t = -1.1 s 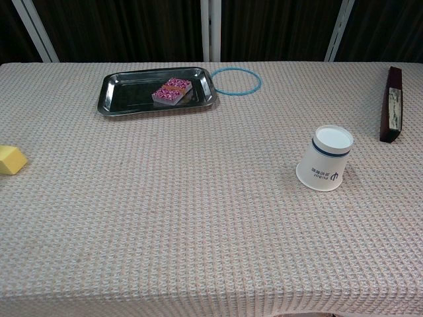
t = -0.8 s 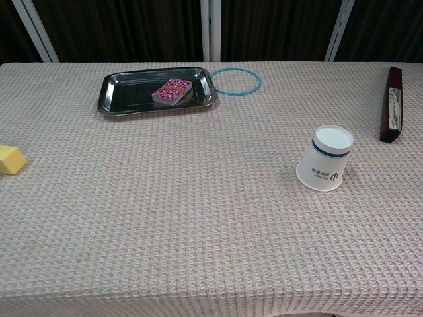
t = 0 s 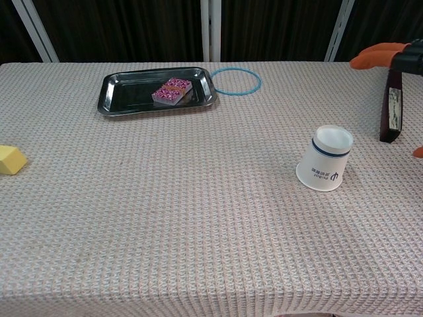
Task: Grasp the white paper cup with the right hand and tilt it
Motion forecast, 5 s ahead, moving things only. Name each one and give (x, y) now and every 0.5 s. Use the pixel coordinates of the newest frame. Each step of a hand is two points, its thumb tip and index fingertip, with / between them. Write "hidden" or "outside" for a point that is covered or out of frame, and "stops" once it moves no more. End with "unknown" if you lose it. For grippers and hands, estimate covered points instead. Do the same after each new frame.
white paper cup: (325, 160) (325, 160) (325, 160) (324, 157) (314, 139) (292, 127) (303, 149) (308, 155) (308, 157) (302, 145) (293, 128)
robot hand with orange fingertips: (414, 154)/(351, 64) (339, 176)/(271, 108) (338, 179)/(272, 118) (337, 171)/(298, 138) (323, 151)/(303, 122) (299, 136)/(293, 103) (312, 158)/(297, 103) (322, 173)/(287, 96) (317, 180)/(278, 128) (300, 161)/(279, 125) (287, 136)/(278, 103)

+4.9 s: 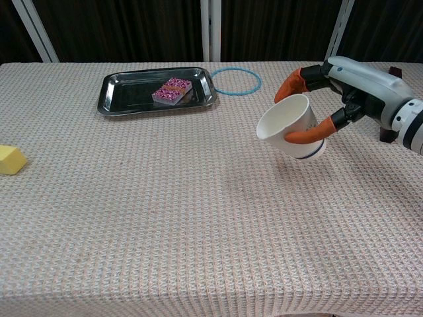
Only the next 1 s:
white paper cup: (293, 127) (295, 135) (295, 147)
robot hand with orange fingertips: (286, 137)/(276, 102) (293, 133)/(286, 108) (296, 162)/(283, 121)

